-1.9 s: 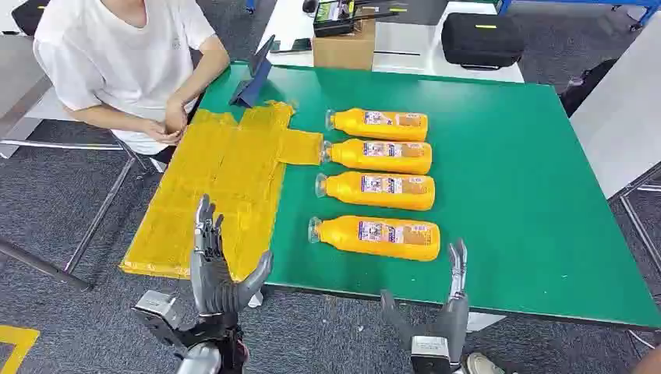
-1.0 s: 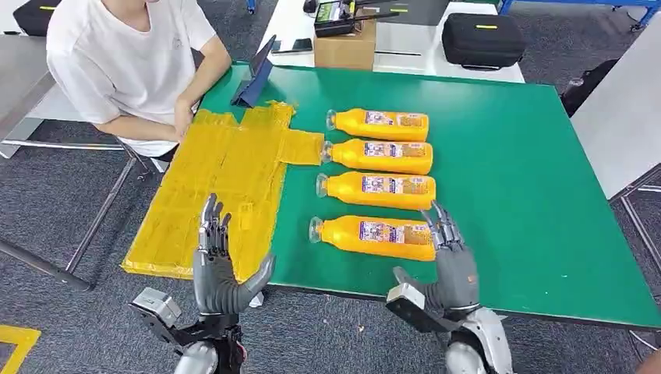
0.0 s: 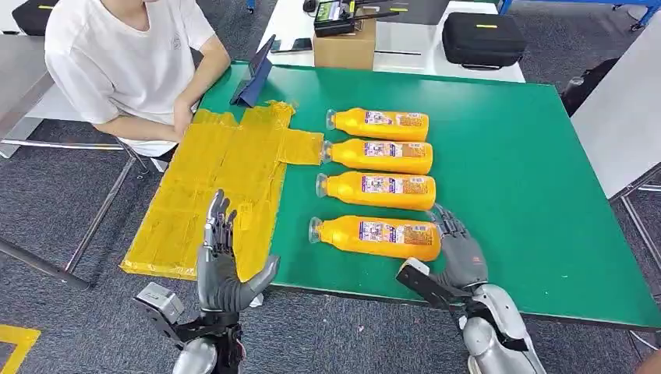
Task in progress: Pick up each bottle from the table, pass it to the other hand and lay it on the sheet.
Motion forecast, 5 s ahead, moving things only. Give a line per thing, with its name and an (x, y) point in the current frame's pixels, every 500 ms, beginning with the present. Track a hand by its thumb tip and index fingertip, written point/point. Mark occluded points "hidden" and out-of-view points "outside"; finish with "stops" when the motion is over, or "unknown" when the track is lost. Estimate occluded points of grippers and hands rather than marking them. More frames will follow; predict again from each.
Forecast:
orange detergent bottle: (378, 237) (378, 237) (379, 235) (379, 233) (377, 233) (375, 232) (372, 233) (364, 219) (360, 209) (283, 229) (262, 236)
left robot hand: (276, 257)/(220, 190) (278, 256)/(222, 188) (277, 254)/(220, 187) (276, 251)/(218, 186) (274, 250)/(216, 186) (272, 248)/(214, 186) (258, 234)/(195, 177) (282, 254)/(238, 197) (305, 274)/(271, 212) (314, 268)/(279, 192) (305, 260)/(271, 182)
right robot hand: (409, 262)/(428, 212) (398, 253)/(412, 202) (389, 252)/(398, 205) (380, 250)/(383, 207) (379, 249)/(376, 209) (377, 248)/(369, 212) (374, 252)/(369, 215) (363, 247)/(371, 201) (358, 239)/(373, 188) (299, 262)/(295, 204) (287, 277)/(275, 208)

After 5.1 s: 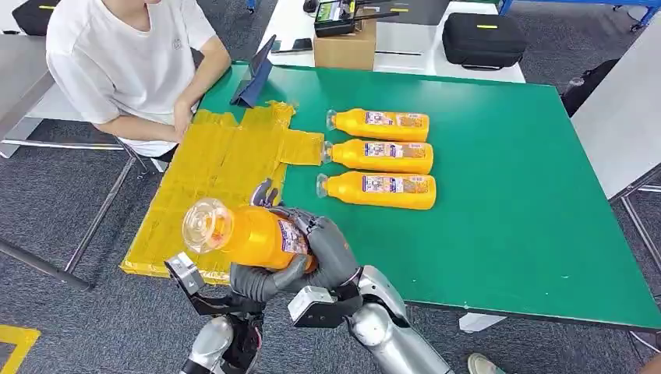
orange detergent bottle: (258, 238) (250, 235) (255, 231) (247, 211) (256, 201) (214, 177) (205, 152) (214, 193) (220, 211) (224, 226) (231, 236)
orange detergent bottle: (379, 190) (379, 190) (379, 190) (379, 190) (379, 190) (379, 190) (379, 190) (379, 190) (379, 190) (379, 198) (387, 240)
left robot hand: (303, 258)/(270, 180) (290, 253)/(266, 192) (273, 237)/(251, 189) (251, 200)/(222, 167) (260, 187)/(223, 169) (229, 156)/(181, 144) (229, 152)/(186, 125) (256, 193)/(237, 160) (262, 211)/(251, 179) (272, 238)/(266, 202) (282, 262)/(274, 212)
right robot hand: (285, 280)/(271, 209) (272, 292)/(264, 203) (261, 322)/(258, 210) (304, 367)/(286, 222) (321, 368)/(299, 221) (345, 354)/(315, 200) (347, 346)/(317, 190) (351, 340)/(319, 183) (351, 334)/(320, 182) (356, 321)/(334, 182) (367, 304)/(357, 179)
human hand on the left: (184, 130)/(189, 138) (184, 130)/(189, 138) (184, 130)/(189, 138) (184, 130)/(189, 138) (182, 130)/(187, 138) (182, 130)/(187, 138) (180, 128)/(185, 137) (162, 130)/(166, 139) (255, 100)/(266, 102) (380, 180)/(387, 191) (377, 220)/(379, 241)

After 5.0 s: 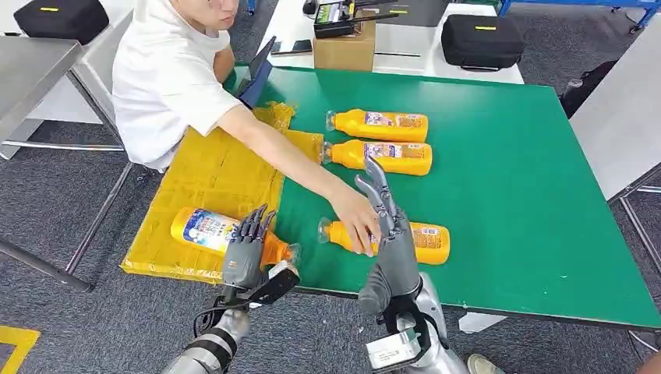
orange detergent bottle: (231, 236) (237, 230) (214, 185) (224, 139) (224, 129) stops
orange detergent bottle: (387, 240) (388, 239) (388, 239) (388, 239) (388, 239) (387, 235) (385, 230) (384, 223) (371, 216) (345, 203) (309, 220)
left robot hand: (282, 262)/(274, 212) (302, 251)/(275, 196) (303, 218)/(254, 153) (209, 192)/(110, 160) (171, 185)/(49, 164) (174, 189)/(57, 166) (183, 193)/(77, 169) (198, 194)/(104, 167) (232, 207)/(159, 170) (298, 250)/(255, 198) (327, 280)/(293, 214)
right robot hand: (367, 304)/(357, 179) (369, 298)/(365, 179) (375, 290)/(372, 177) (378, 249)/(400, 182) (391, 256)/(406, 205) (391, 255)/(404, 208) (389, 249)/(401, 205) (394, 243)/(399, 204) (385, 241)/(389, 200) (356, 240)/(364, 187) (327, 258)/(329, 197)
human hand on the left: (377, 220)/(379, 241) (226, 168)/(224, 184) (181, 170)/(169, 188) (193, 122)/(185, 141) (177, 128)/(178, 145) stops
human hand on the right: outside (180, 126)/(185, 139) (181, 123)/(184, 135) (179, 120)/(181, 135) (166, 128)/(172, 140) stops

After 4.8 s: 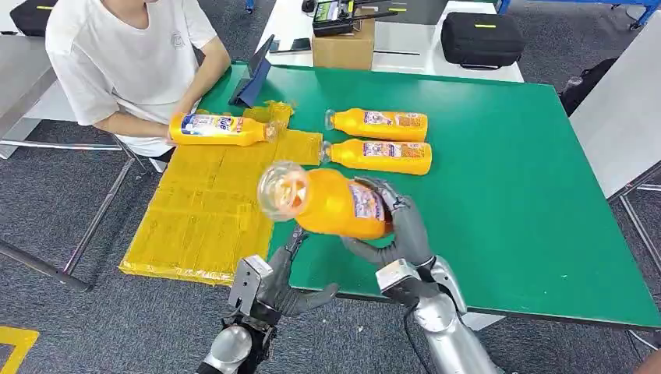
orange detergent bottle: (335, 202) (271, 246) (269, 240) (260, 228) (245, 197) (238, 206) (238, 211) (247, 210) (236, 200) (221, 171) (212, 153)
orange detergent bottle: (380, 156) (380, 156) (380, 156) (381, 159) (379, 222) (378, 241) stops
left robot hand: (336, 286)/(303, 229) (314, 270)/(278, 191) (305, 261)/(278, 202) (291, 241)/(273, 198) (276, 211)/(232, 187) (265, 218)/(239, 186) (263, 223)/(247, 190) (274, 220)/(263, 181) (213, 156)/(188, 121) (184, 175)/(127, 137) (168, 187)/(92, 147)
right robot hand: (344, 240)/(355, 179) (301, 286)/(290, 224) (293, 295)/(284, 216) (298, 309)/(291, 216) (303, 331)/(287, 216) (307, 339)/(279, 216) (314, 335)/(281, 213) (322, 323)/(290, 206) (335, 307)/(317, 196) (361, 287)/(359, 214) (379, 270)/(388, 221)
human hand on the left: (176, 130)/(179, 142) (176, 129)/(178, 142) (294, 116)/(302, 125) (379, 131)/(390, 142) (393, 208)/(386, 222) (365, 145)/(364, 158) (201, 111)/(198, 124) (188, 151)/(175, 189) (189, 177)/(178, 209) (166, 150)/(163, 184) (160, 131)/(159, 160)
human hand on the right: (168, 129)/(172, 143) (168, 129)/(172, 143) (172, 123)/(174, 139) (177, 119)/(178, 136) outside outside (171, 121)/(176, 135) (176, 121)/(179, 136) stops

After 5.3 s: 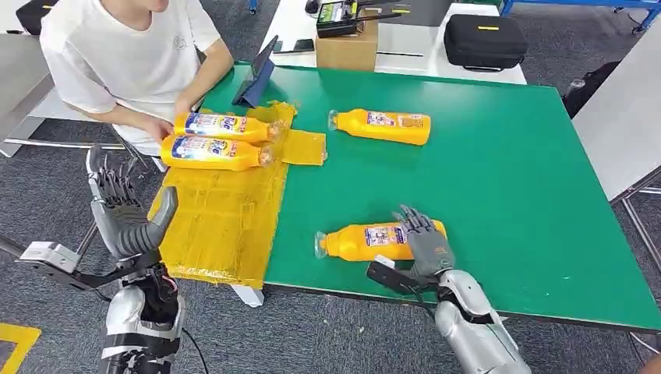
orange detergent bottle: (384, 241) (385, 240) (381, 231) (373, 225) (361, 224) (349, 211) (324, 220) (284, 239) (281, 236) (311, 225) (301, 228)
orange detergent bottle: (380, 125) (380, 125) (380, 125) (380, 125) (380, 125) (380, 125) (380, 125) (380, 125) (380, 125) (381, 125) (381, 176)
left robot hand: (171, 188)/(95, 147) (175, 193)/(99, 154) (175, 195)/(103, 153) (179, 197)/(111, 153) (199, 208)/(139, 158) (269, 240)/(221, 177) (306, 269)/(265, 195) (305, 270)/(270, 183) (304, 271)/(277, 184) (299, 279)/(273, 210) (307, 281)/(273, 220)
right robot hand: (382, 262)/(395, 214) (380, 256)/(397, 207) (381, 248)/(391, 205) (381, 243)/(385, 207) (373, 244)/(373, 206) (357, 244)/(365, 193) (340, 253)/(345, 195) (309, 271)/(308, 212) (305, 274)/(304, 214) (314, 263)/(332, 214) (310, 264)/(323, 215)
human hand on the left: (170, 127)/(167, 145) (171, 134)/(166, 150) (171, 136)/(167, 152) (171, 137)/(167, 153) (170, 137)/(166, 153) (168, 136)/(164, 154) (168, 136)/(164, 154) (168, 136)/(164, 154) (178, 65)/(172, 82) (402, 104)/(397, 121) (405, 161)/(399, 179)

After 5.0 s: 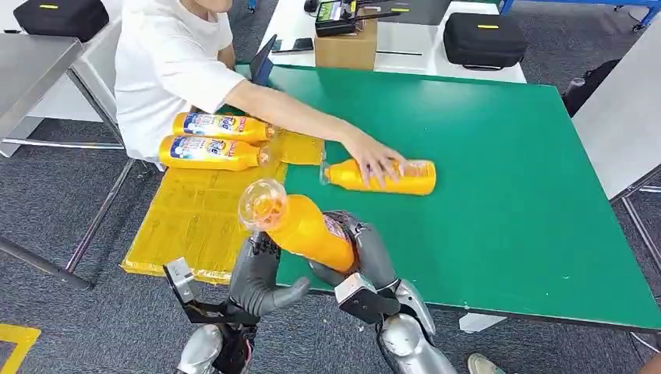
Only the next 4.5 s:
orange detergent bottle: (301, 228) (281, 240) (272, 243) (258, 228) (238, 205) (230, 193) (233, 196) (238, 212) (252, 213) (255, 212)
orange detergent bottle: (381, 176) (369, 229) (366, 235) stops
left robot hand: (307, 281)/(273, 220) (313, 279)/(289, 194) (308, 273)/(288, 195) (288, 257)/(267, 196) (259, 235)/(228, 193) (243, 219)/(219, 186) (238, 214)/(233, 178) (233, 229)/(242, 186) (258, 231)/(275, 180) (258, 220)/(274, 164)
right robot hand: (310, 264)/(323, 215) (300, 279)/(302, 222) (296, 287)/(293, 224) (279, 296)/(274, 224) (254, 309)/(245, 226) (250, 318)/(239, 224) (262, 321)/(251, 221) (266, 320)/(253, 219) (268, 314)/(252, 217) (268, 310)/(254, 215)
human hand on the left: (405, 161)/(399, 179) (396, 215)/(384, 234) (269, 125)/(267, 144) (183, 78)/(188, 95) (178, 106)/(184, 117) (176, 119)/(183, 127) (176, 119)/(183, 127) (176, 120)/(183, 128) (177, 125)/(183, 135) (180, 150)/(179, 170)
human hand on the right: outside outside (176, 116)/(182, 129) (174, 116)/(183, 126) (172, 116)/(186, 120) (171, 116)/(187, 117) (170, 116)/(187, 117) (171, 116)/(187, 117) (172, 116)/(187, 118) (172, 117)/(183, 126)

